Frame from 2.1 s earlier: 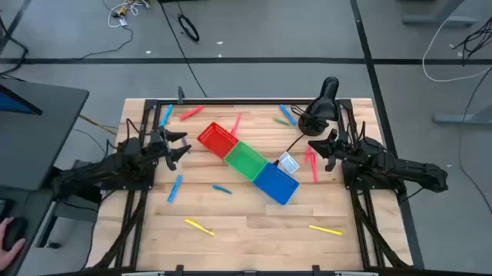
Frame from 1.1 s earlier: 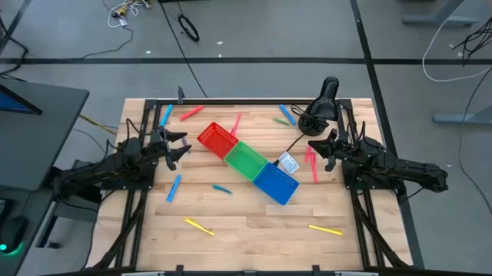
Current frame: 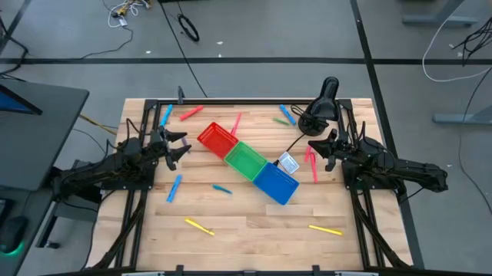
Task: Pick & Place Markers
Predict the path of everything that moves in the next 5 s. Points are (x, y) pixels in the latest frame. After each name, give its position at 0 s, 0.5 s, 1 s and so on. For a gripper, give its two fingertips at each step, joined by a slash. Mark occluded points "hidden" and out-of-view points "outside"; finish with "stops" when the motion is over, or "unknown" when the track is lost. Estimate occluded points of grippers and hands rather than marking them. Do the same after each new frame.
robot's right gripper: (308, 143)/(308, 142) (308, 143)/(308, 142) (308, 143)/(308, 142) (308, 143)/(308, 142) (308, 142)/(308, 142) (313, 140)/(313, 135) (317, 132)/(318, 128) (317, 134)/(317, 131) (312, 153)/(313, 150) (312, 187)/(313, 183) (325, 208)/(325, 203)

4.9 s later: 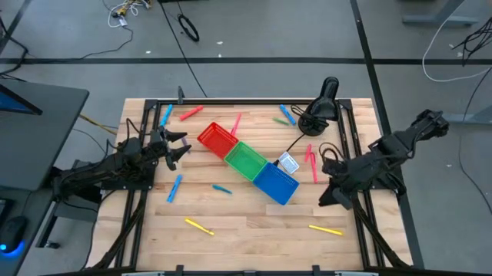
robot's right gripper: (321, 207)/(321, 202) (336, 210)/(336, 203) (341, 214)/(340, 202) (339, 216)/(339, 204) (337, 217)/(338, 205) (327, 226)/(328, 214) (328, 223)/(330, 212) (327, 232)/(329, 222) (323, 236)/(325, 226) (321, 234)/(324, 224) (319, 232)/(321, 224)

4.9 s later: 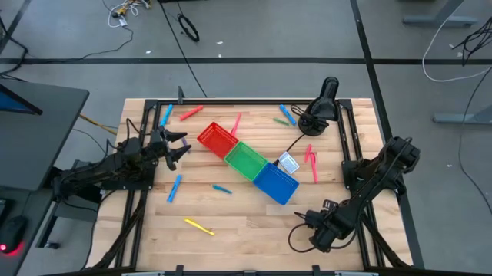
yellow marker: hidden hidden hidden hidden (314, 213) (310, 206) (305, 199) (285, 183) (254, 161) (228, 137) (216, 127)
robot's right gripper: (319, 233)/(321, 224) (318, 227)/(319, 223) (320, 226)/(320, 226) (316, 226)/(316, 226) (308, 216)/(308, 216) (305, 204)/(305, 204) (300, 196)/(300, 195) (285, 185)/(285, 185) (252, 161)/(252, 160) (222, 132)/(223, 131) (211, 121)/(212, 121)

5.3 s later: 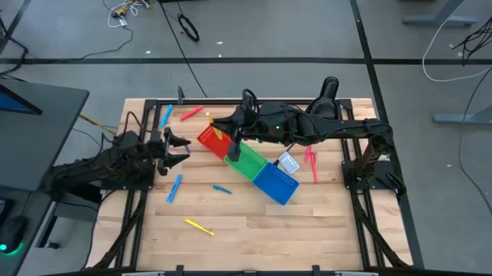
yellow marker: (214, 126) (213, 131) (213, 134) (214, 135) (214, 134) (212, 135) (208, 151) (210, 163) (208, 157) stops
robot's left gripper: (192, 143)/(191, 156) (193, 117)/(195, 133) (202, 110)/(201, 128) (214, 114)/(210, 130) (218, 123)/(214, 136) (219, 126)/(218, 131) (216, 128)/(216, 129) (215, 129)/(215, 130) (218, 136)/(217, 138) (214, 137)/(210, 150) (208, 148)/(202, 160)
robot's right gripper: (212, 123)/(212, 123) (210, 129)/(210, 129) (210, 130)/(210, 130) (211, 132)/(211, 132) (212, 131)/(212, 131) (212, 132)/(212, 132) (212, 133)/(212, 133) (212, 133)/(212, 132) (212, 135)/(213, 131) (227, 128)/(229, 121) (248, 118)/(250, 112)

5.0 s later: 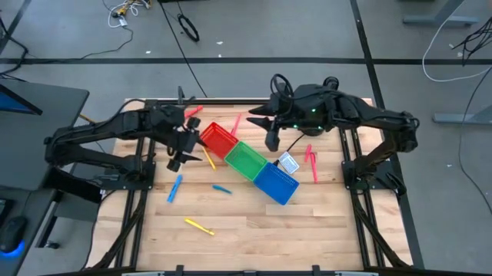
robot's left gripper: (208, 148)/(202, 160) (205, 153)/(198, 163) (209, 158)/(201, 166) (212, 160)/(204, 167) (215, 163)/(208, 168) (215, 164)/(209, 169) (213, 168)/(211, 169) (211, 169)/(209, 171) (207, 166)/(205, 167) (212, 156)/(210, 157) (217, 142)/(215, 143)
robot's right gripper: (248, 118)/(250, 112) (251, 118)/(253, 112) (266, 116)/(268, 110) (270, 123)/(272, 117) (270, 122)/(272, 117) (270, 124)/(272, 118) (269, 124)/(271, 118) (268, 121)/(269, 115) stops

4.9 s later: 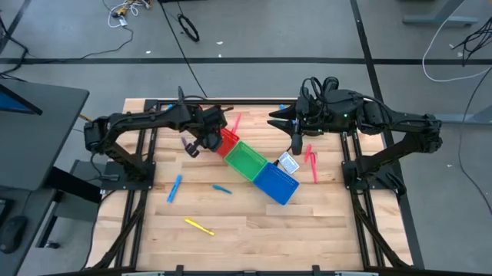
robot's left gripper: (216, 143)/(215, 144) (225, 135)/(224, 137) (227, 139)/(226, 141) (231, 140)/(230, 141) (231, 138)/(226, 144) (231, 136)/(226, 143) (222, 140)/(219, 147) (221, 142)/(220, 151) (233, 142)/(232, 153) (235, 141)/(235, 152) (237, 146)/(238, 156)
robot's right gripper: (268, 121)/(269, 115) (268, 121)/(269, 114) (268, 121)/(269, 114) (268, 121)/(269, 115) (268, 121)/(269, 115) (268, 121)/(269, 115) (268, 122)/(269, 114) (268, 122)/(269, 115) (268, 123)/(270, 116) (272, 131)/(274, 125) (275, 133)/(277, 127)

